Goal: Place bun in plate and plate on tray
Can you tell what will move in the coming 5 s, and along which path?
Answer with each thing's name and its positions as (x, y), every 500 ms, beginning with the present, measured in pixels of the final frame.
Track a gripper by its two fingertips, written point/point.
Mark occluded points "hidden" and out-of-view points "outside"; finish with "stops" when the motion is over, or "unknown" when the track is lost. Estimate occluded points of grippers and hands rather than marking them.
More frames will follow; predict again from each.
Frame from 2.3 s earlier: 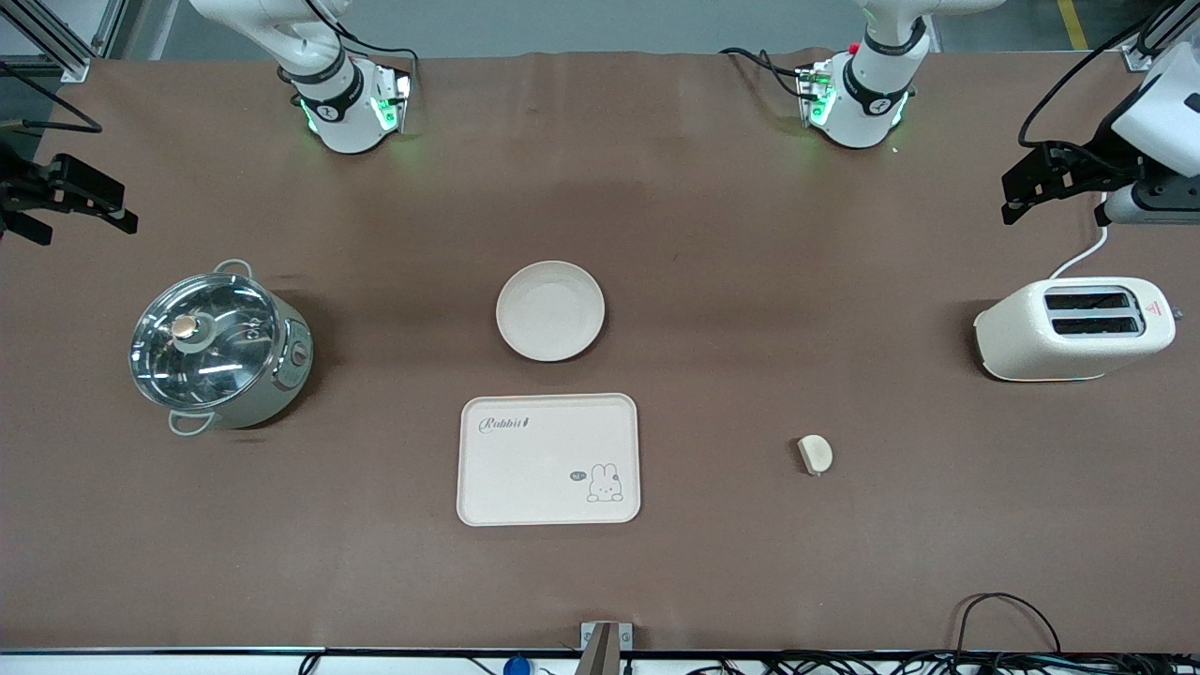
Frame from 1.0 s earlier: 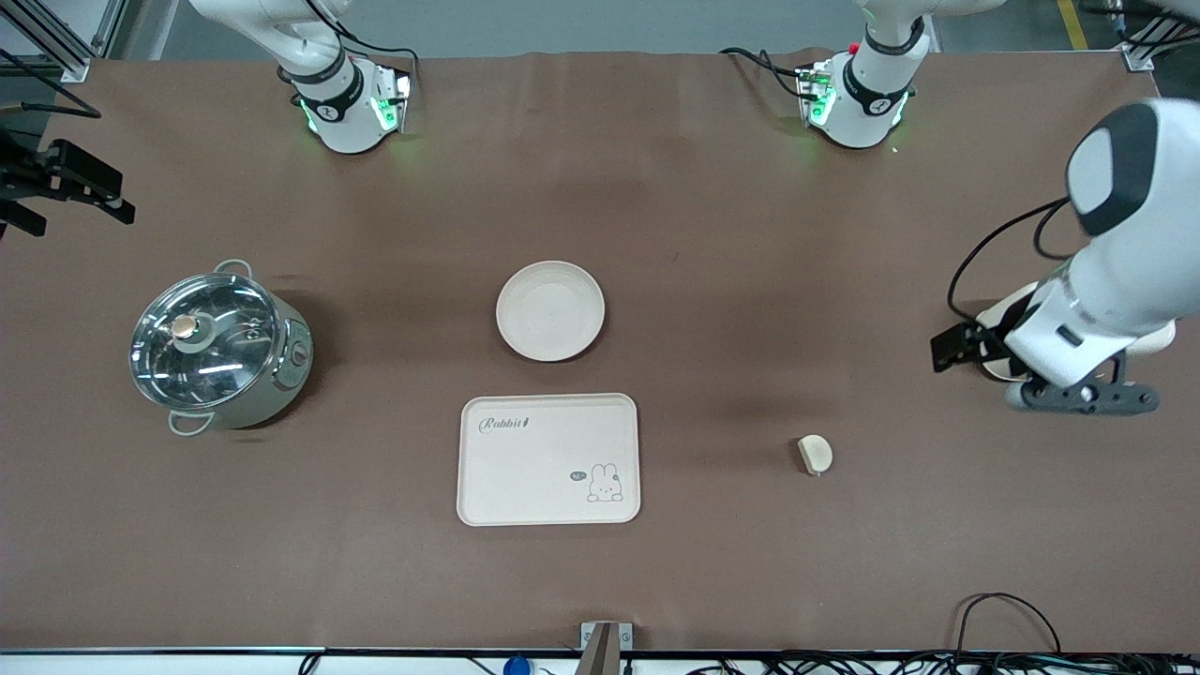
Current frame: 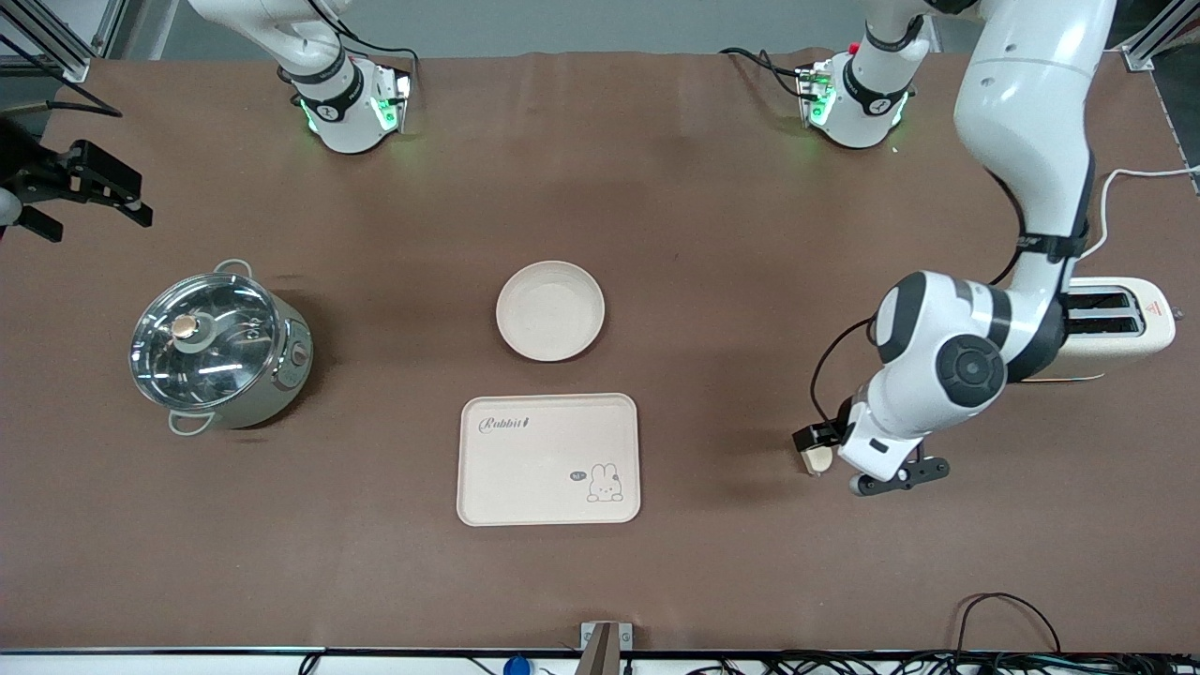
small cream bun: (816, 454) (816, 454) (816, 454) (816, 454) hidden hidden hidden hidden (557, 302) stops
robot's left gripper: (804, 447)/(855, 434) (795, 449)/(834, 435) (799, 452)/(829, 440) (807, 451)/(817, 447) (750, 437)/(759, 433) (631, 373)/(641, 369) (581, 324)/(591, 320) (543, 301)/(560, 294) (530, 330)/(575, 308) (681, 398)/(735, 371) (865, 404)/(923, 373)
robot's right gripper: (66, 234)/(148, 220) (70, 235)/(152, 221) (72, 235)/(154, 221) (71, 234)/(153, 220) (61, 230)/(143, 217) (66, 212)/(144, 200) (147, 250)/(214, 237) (281, 299)/(337, 285) (344, 325)/(395, 311) (409, 335)/(455, 324) (456, 332)/(500, 320)

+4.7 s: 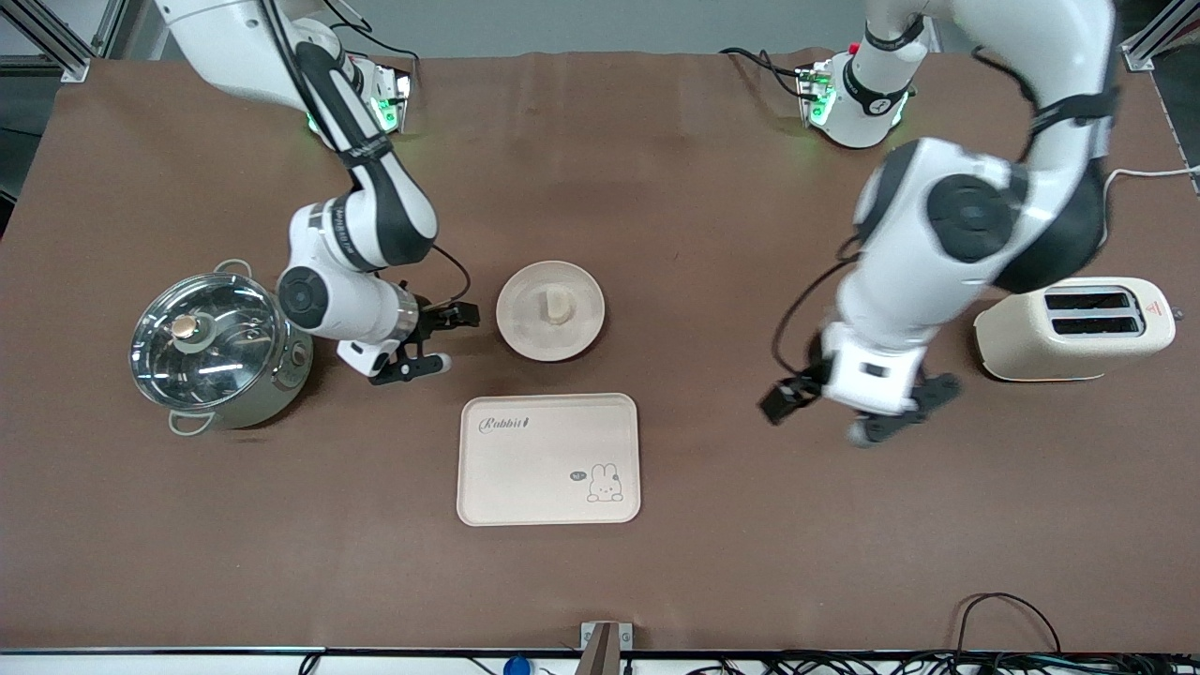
small cream bun: (557, 302) (557, 302) (557, 302) (556, 303) (558, 304) (568, 314) (581, 337) (557, 418) (548, 458) stops
round cream plate: (549, 309) (549, 309) (549, 309) (549, 310) (551, 311) (560, 320) (572, 345) (545, 424) (537, 463) stops
robot's left gripper: (768, 418)/(822, 389) (931, 377)/(997, 355) (1033, 295)/(1115, 287) (1053, 253)/(1140, 249) (1039, 224)/(1125, 221) (1035, 220)/(1120, 217) (1030, 220)/(1115, 217) (1025, 221)/(1110, 219) (1022, 225)/(1107, 224) (1021, 246)/(1106, 245) (1022, 247)/(1107, 246)
robot's right gripper: (429, 333)/(474, 322) (465, 328)/(509, 316) (482, 322)/(517, 314) (488, 324)/(511, 319) (502, 321)/(506, 320) (512, 320)/(515, 319) (520, 344)/(522, 344) (496, 410)/(499, 410) (491, 446)/(493, 447) (495, 443)/(498, 444) (492, 440)/(503, 444)

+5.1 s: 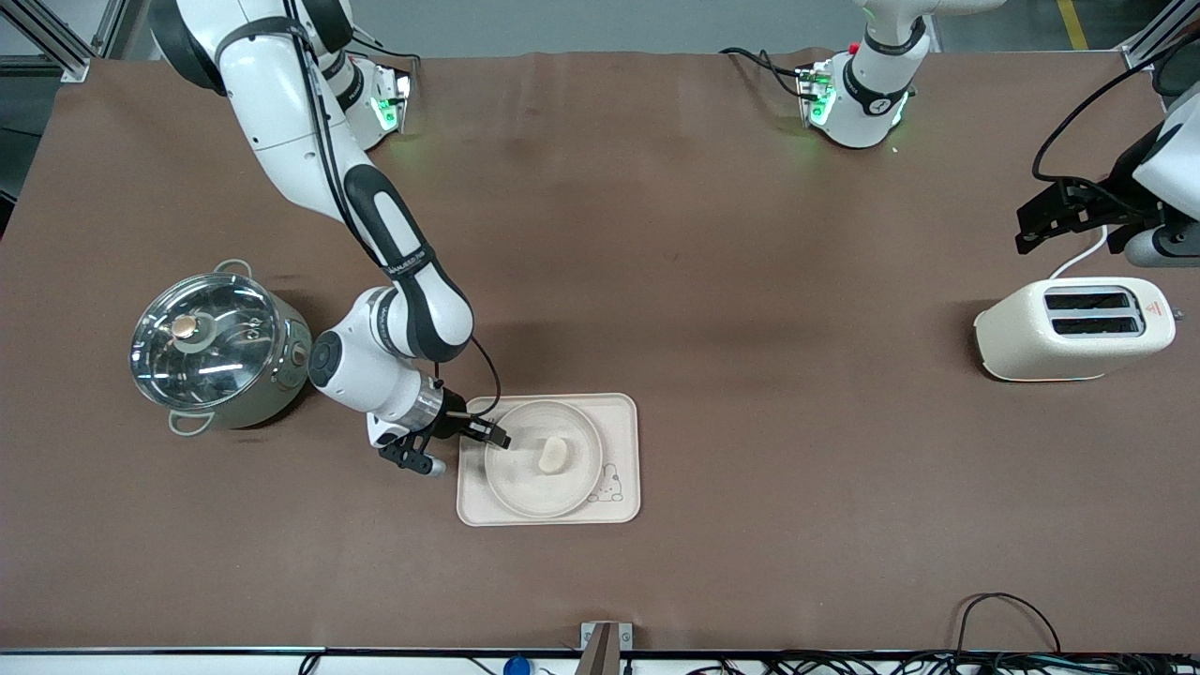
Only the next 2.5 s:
robot's right gripper: (489, 439)/(506, 444) (478, 435)/(513, 447) (472, 441)/(508, 452) (383, 398)/(420, 405) (198, 313)/(261, 312) (47, 248)/(131, 253)

